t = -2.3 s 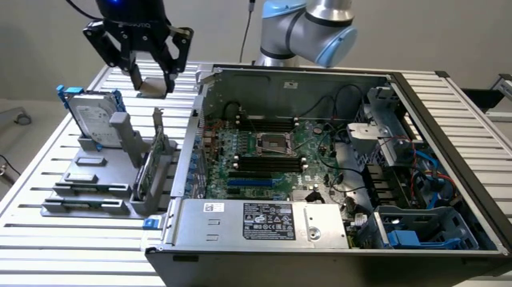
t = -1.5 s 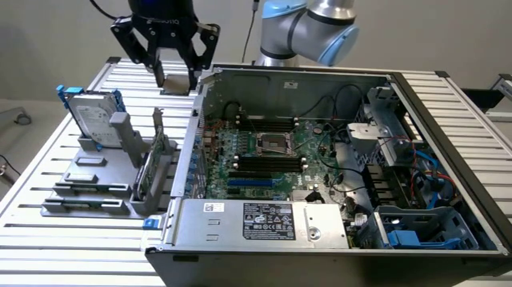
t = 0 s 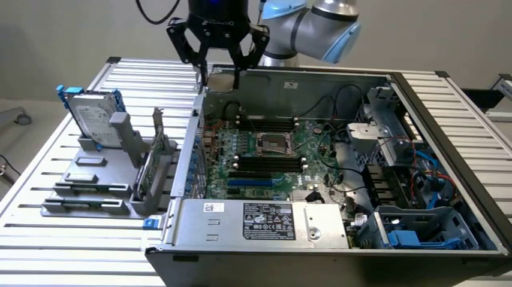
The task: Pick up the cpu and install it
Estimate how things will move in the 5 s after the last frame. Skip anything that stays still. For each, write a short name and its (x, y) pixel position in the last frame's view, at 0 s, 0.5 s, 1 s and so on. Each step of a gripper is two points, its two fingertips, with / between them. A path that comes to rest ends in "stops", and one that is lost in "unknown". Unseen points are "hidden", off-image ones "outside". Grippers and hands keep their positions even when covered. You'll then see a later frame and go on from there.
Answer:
square silver CPU: (221, 83) (233, 83) (243, 83) (253, 83) (260, 86) (266, 88) (273, 91) (280, 94) (282, 97) stops
gripper: (234, 85)/(207, 83) (245, 85)/(219, 83) (255, 85)/(230, 83) (264, 85)/(240, 83) (275, 85)/(251, 84) (285, 87)/(263, 85) (293, 90)/(271, 89) (294, 94)/(271, 93) (293, 98)/(271, 96) stops

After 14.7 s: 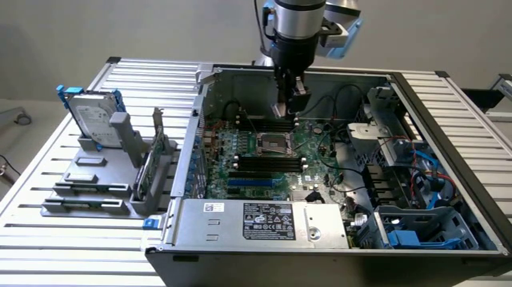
square silver CPU: (284, 109) (284, 110) (285, 111) (285, 111) (284, 112) (280, 114) (277, 116) (277, 120) (276, 124) (276, 127) (275, 130)
gripper: (289, 117)/(283, 103) (289, 118)/(284, 104) (288, 119)/(285, 105) (287, 120)/(285, 106) (285, 121)/(285, 106) (280, 122)/(280, 108) (277, 125)/(277, 111) (276, 128)/(276, 114) (275, 131)/(276, 117) (275, 134)/(275, 120) (274, 137)/(275, 123)

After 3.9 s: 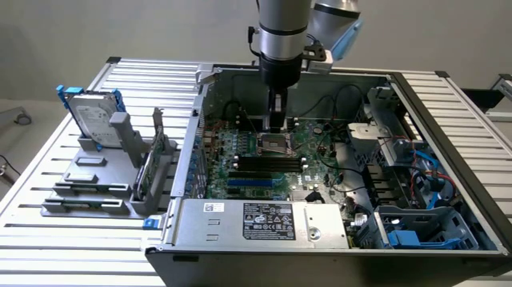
square silver CPU: (276, 124) (276, 127) (275, 130) (275, 133) (275, 136) (274, 137) stops
gripper: (276, 131)/(276, 116) (275, 134)/(275, 119) (274, 137)/(275, 122) (274, 140)/(274, 125) (274, 142)/(274, 128) (274, 144)/(274, 129) stops

